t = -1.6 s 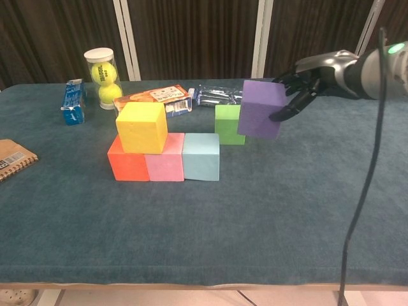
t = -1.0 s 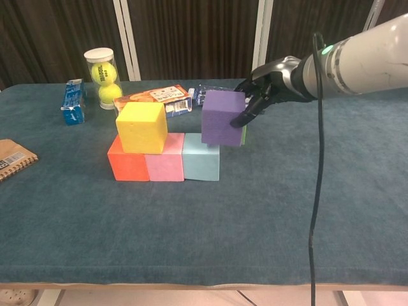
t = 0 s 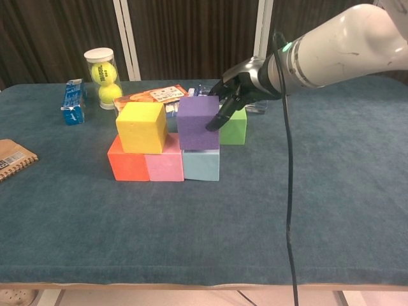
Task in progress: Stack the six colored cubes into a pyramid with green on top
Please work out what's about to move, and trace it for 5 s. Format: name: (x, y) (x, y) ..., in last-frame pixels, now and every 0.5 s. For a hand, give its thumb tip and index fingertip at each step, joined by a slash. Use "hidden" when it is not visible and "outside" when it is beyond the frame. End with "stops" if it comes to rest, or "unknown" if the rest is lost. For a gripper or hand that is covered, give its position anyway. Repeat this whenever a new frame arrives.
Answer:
purple cube: (198, 122) (192, 123) (186, 124) (182, 126) stops
black robot hand: (208, 128)/(206, 99) (202, 129)/(201, 100) (196, 130)/(196, 101) (192, 132)/(193, 103) (188, 134)/(190, 104) (186, 135)/(189, 104) (190, 135)/(190, 101) (227, 102)/(227, 70) (256, 92)/(255, 62) (249, 125)/(247, 95) (241, 131)/(242, 106)

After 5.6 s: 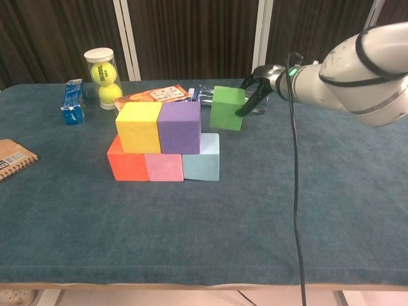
green cube: (228, 108) (201, 43) (170, 60) (165, 71) (161, 80) (160, 86) (158, 90) stops
black robot hand: (237, 114)/(240, 91) (215, 50)/(222, 20) (185, 64)/(191, 36) (179, 75)/(184, 47) (174, 84)/(181, 56) (173, 90)/(180, 61) (171, 94)/(178, 65) (170, 96)/(177, 66) (177, 92)/(182, 57) (200, 75)/(200, 37) outside

